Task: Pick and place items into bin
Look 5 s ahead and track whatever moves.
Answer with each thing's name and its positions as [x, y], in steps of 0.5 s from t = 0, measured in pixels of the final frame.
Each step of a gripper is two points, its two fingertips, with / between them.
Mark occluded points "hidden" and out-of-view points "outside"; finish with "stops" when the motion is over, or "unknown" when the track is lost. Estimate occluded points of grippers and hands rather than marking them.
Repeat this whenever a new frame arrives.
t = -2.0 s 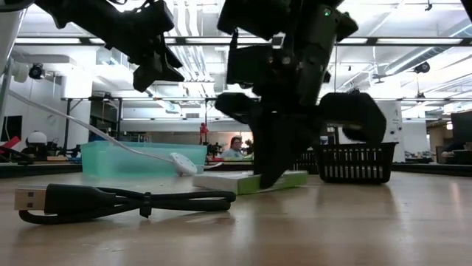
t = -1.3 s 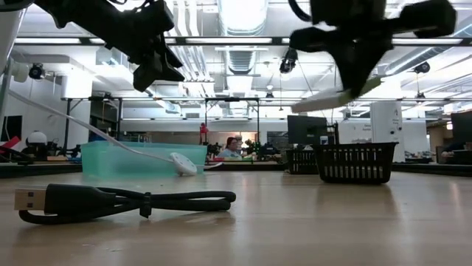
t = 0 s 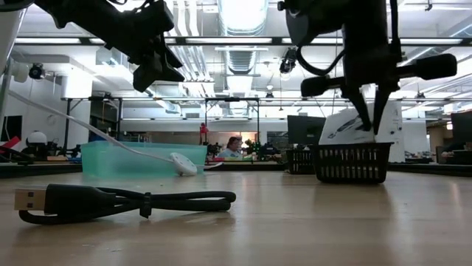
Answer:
white and green flat box: [349, 135] [353, 141] [357, 146] [357, 146] [357, 146] [356, 146] [351, 146] stops
robot's left gripper: [181, 66]/[182, 77] [181, 66]/[182, 77] [181, 66]/[182, 77] [181, 66]/[182, 77] [181, 66]/[182, 77] [181, 66]/[182, 78] [182, 67]/[183, 78] [200, 64]/[197, 69] [218, 37]/[203, 27] [219, 105]/[196, 89] [201, 100]/[182, 64]
robot's right gripper: [373, 134]/[373, 134] [376, 140]/[374, 140] [377, 140]/[364, 140] [377, 127]/[371, 126] [396, 135]/[396, 135] [372, 137]/[372, 137] [347, 120]/[347, 120] [301, 46]/[301, 46] [309, 49]/[309, 49] [309, 56]/[309, 56] [309, 57]/[309, 57]

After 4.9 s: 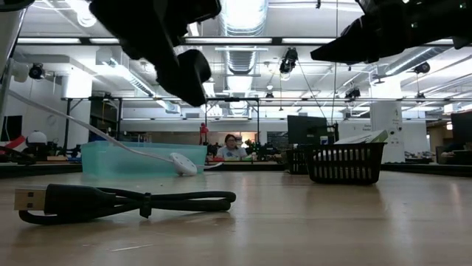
bundled black USB cable: [124, 203] [124, 203] [124, 203] [124, 203] [124, 203] [140, 197] [179, 134] [170, 89] [156, 153] [153, 166] [153, 166]
robot's left gripper: [203, 101]/[176, 70] [200, 127]/[195, 90] [187, 171]/[178, 142] [124, 206]/[99, 194] [111, 215]/[85, 208] [128, 217]/[126, 217] [192, 137]/[192, 137] [170, 91]/[171, 91] [150, 115]/[151, 115] [185, 106]/[187, 105] [190, 59]/[189, 58]
robot's right gripper: [309, 57]/[309, 57] [309, 58]/[309, 58] [315, 73]/[315, 73] [316, 75]/[316, 75] [316, 75]/[316, 75] [316, 75]/[316, 75] [316, 75]/[316, 75] [317, 77]/[317, 77] [317, 78]/[317, 78] [319, 85]/[319, 85] [332, 109]/[332, 109]

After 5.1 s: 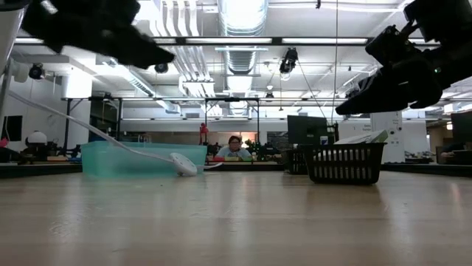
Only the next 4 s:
robot's left gripper: [176, 57]/[175, 56] [120, 52]/[120, 52] [111, 69]/[111, 69] [114, 70]/[114, 70] [111, 70]/[111, 70] [110, 71]/[110, 71] [112, 76]/[112, 76] [112, 74]/[112, 74] [114, 65]/[114, 65]
robot's right gripper: [334, 112]/[334, 112] [332, 107]/[332, 107] [343, 46]/[343, 46] [360, 64]/[360, 64] [372, 73]/[372, 73] stops

